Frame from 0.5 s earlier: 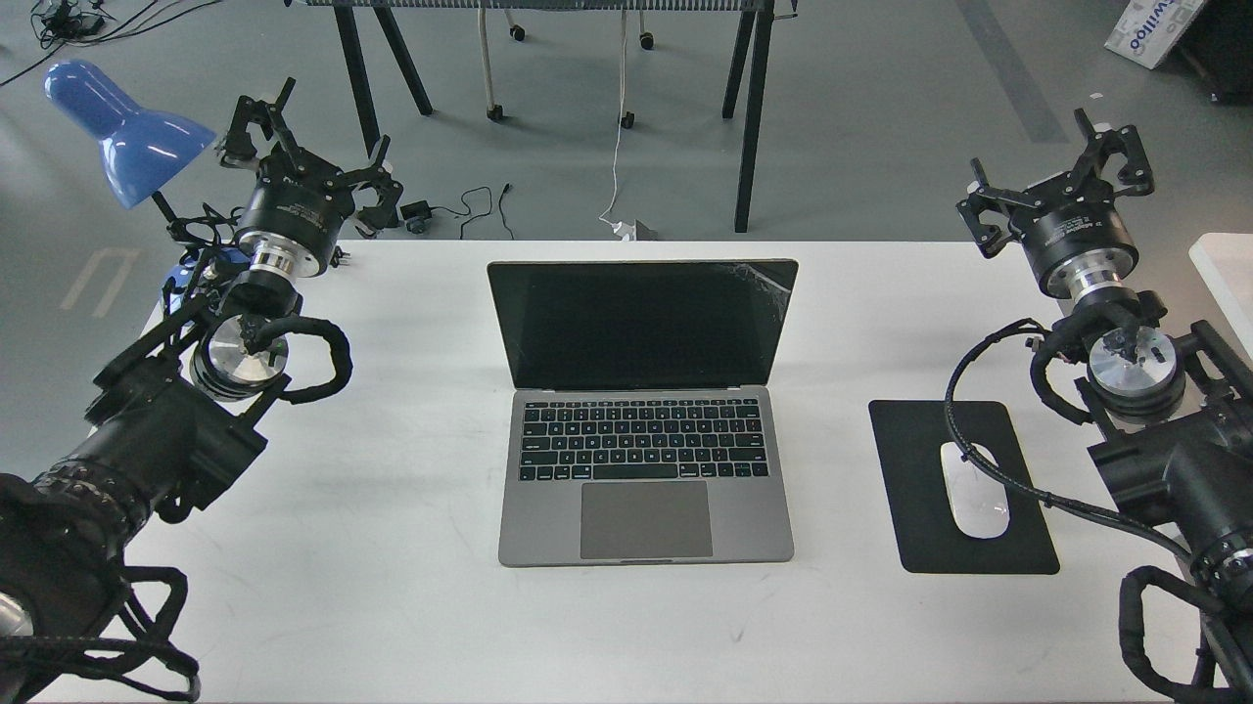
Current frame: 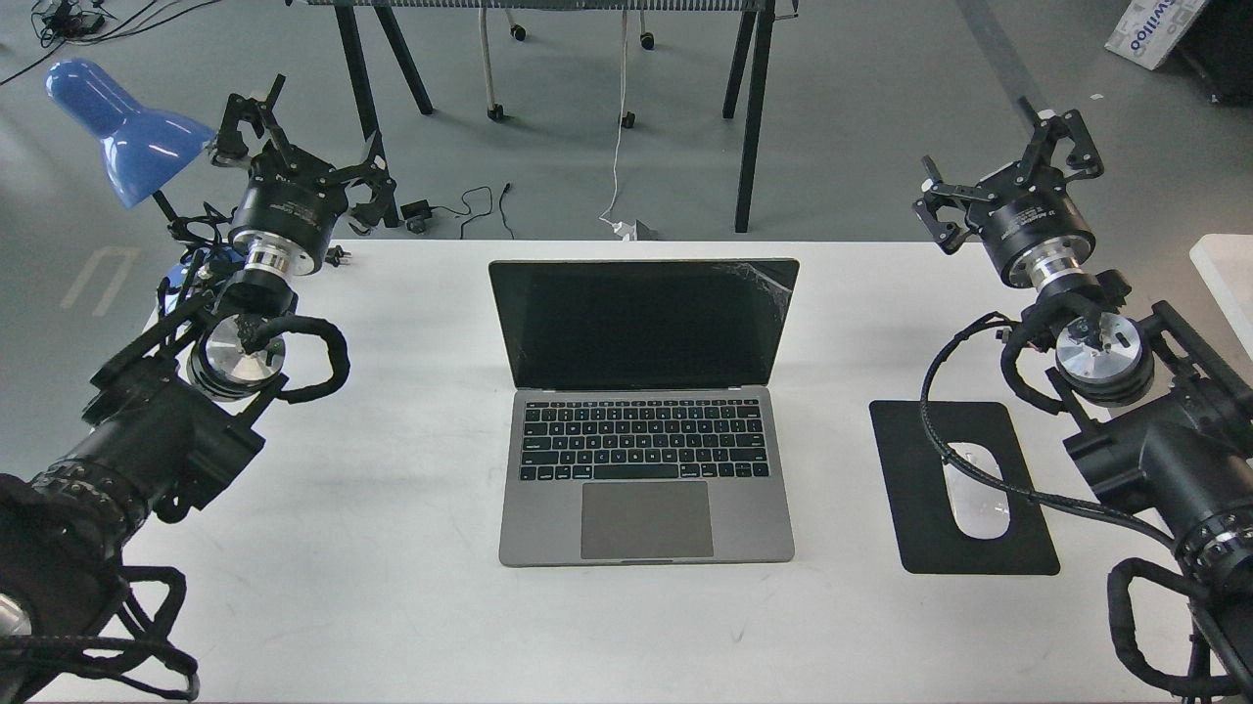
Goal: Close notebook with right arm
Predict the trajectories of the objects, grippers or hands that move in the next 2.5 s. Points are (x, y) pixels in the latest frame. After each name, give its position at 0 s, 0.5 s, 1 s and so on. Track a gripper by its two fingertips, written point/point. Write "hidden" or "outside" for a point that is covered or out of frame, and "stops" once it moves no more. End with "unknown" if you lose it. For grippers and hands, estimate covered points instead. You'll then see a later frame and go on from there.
grey laptop: (644, 413) (644, 413) (644, 454) (644, 462) (644, 471) (644, 475)
robot's right gripper: (1023, 104)/(933, 158) (821, 111)/(766, 184) (749, 193)/(715, 274) (739, 343)/(723, 420) (727, 412)/(725, 488) (798, 238)/(764, 316)

